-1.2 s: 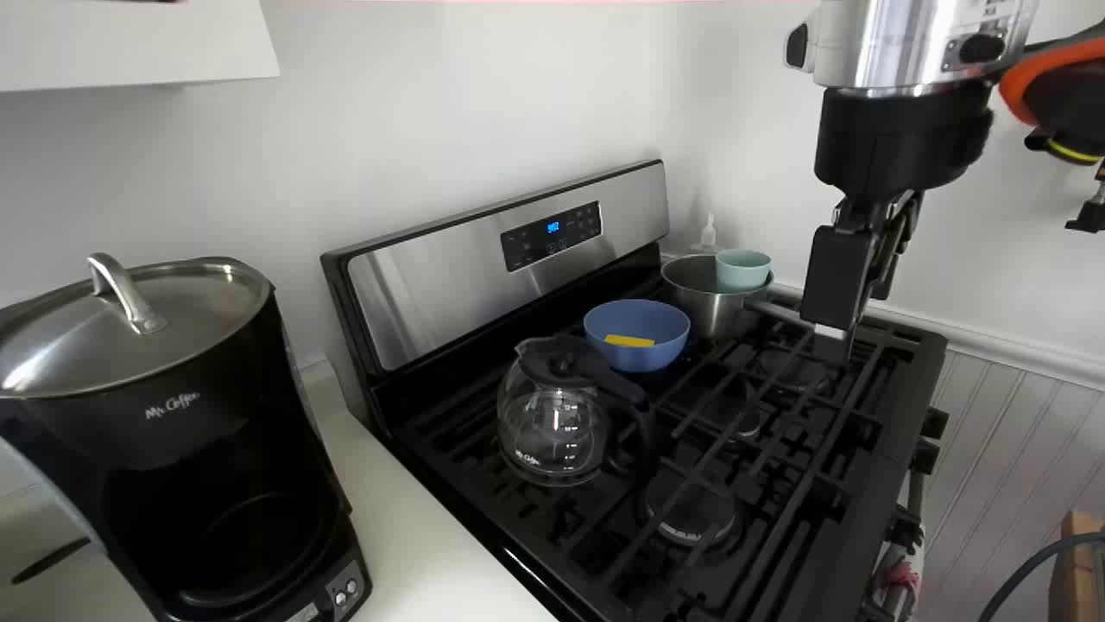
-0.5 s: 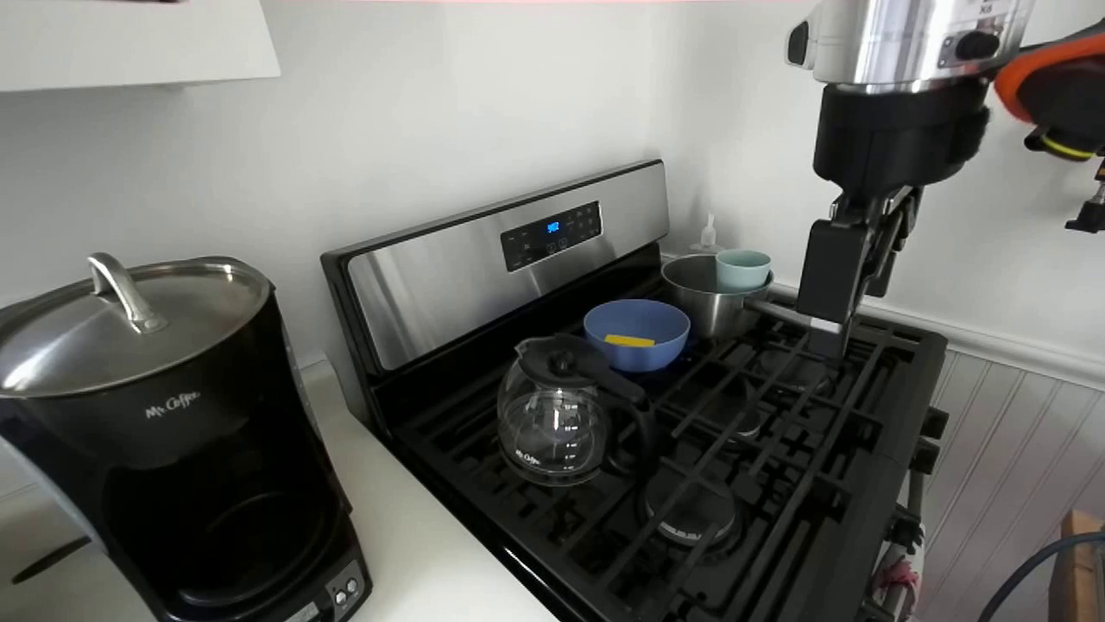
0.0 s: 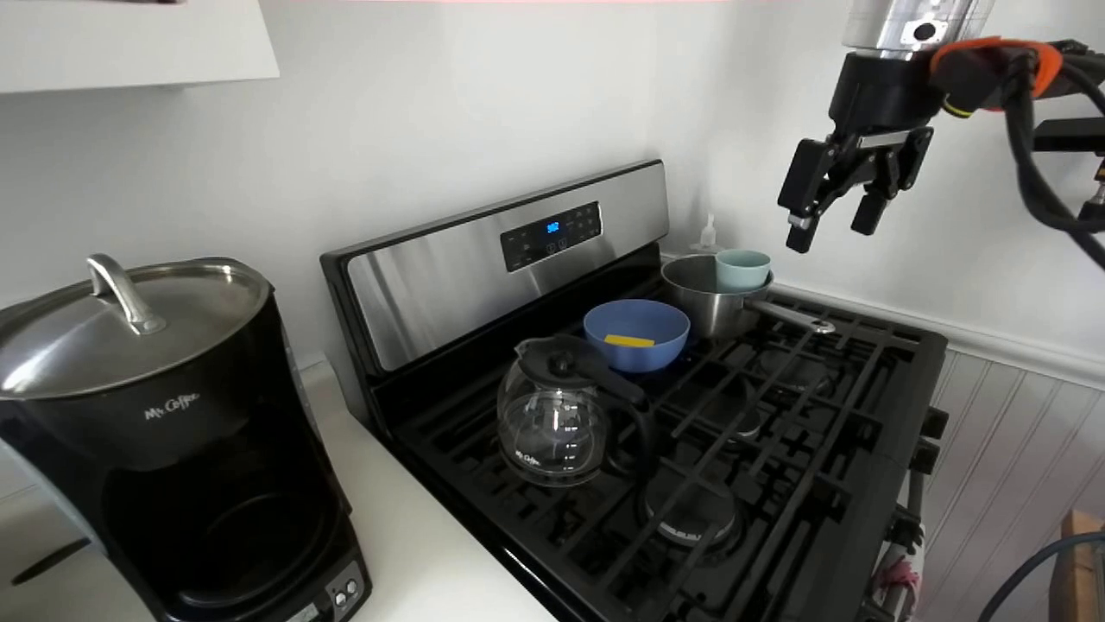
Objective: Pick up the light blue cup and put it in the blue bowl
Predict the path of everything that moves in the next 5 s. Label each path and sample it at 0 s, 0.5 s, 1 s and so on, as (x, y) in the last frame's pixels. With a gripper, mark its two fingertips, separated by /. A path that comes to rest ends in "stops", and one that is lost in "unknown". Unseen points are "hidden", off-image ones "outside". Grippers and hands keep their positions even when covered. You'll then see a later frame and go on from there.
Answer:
light blue cup: (737, 287) (737, 287) (737, 287) (737, 287) (737, 287) (737, 287) (737, 287) (737, 287) (734, 283) (719, 258) (679, 260)
gripper: (859, 233)/(799, 250) (840, 202)/(784, 220) (820, 208)/(766, 223) (829, 214)/(782, 230) (788, 247)/(752, 264) (758, 248)/(730, 265) (725, 266)/(705, 285) (728, 271)/(718, 280) (727, 267)/(726, 268) (719, 248)/(718, 249) (663, 218)/(662, 220)

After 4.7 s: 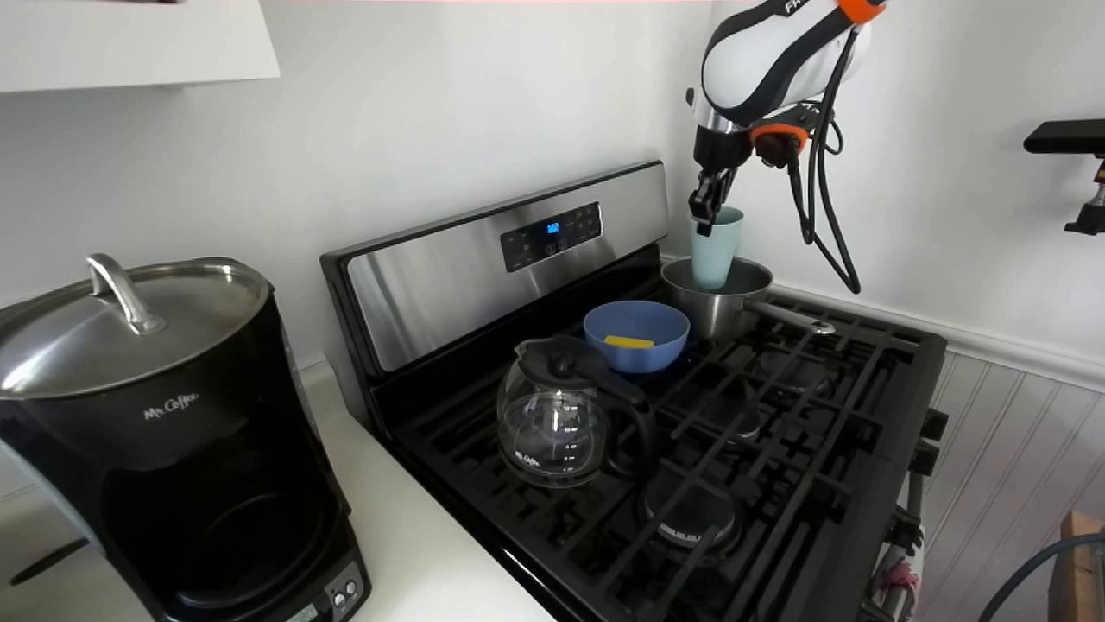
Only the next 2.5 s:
light blue cup: (713, 247) (661, 266) (633, 287) (639, 303) stops
gripper: (707, 232)/(706, 233) (641, 227)/(641, 228) (633, 285)/(633, 287) (637, 291)/(637, 294) (643, 296)/(642, 313) (644, 282)/(642, 310)

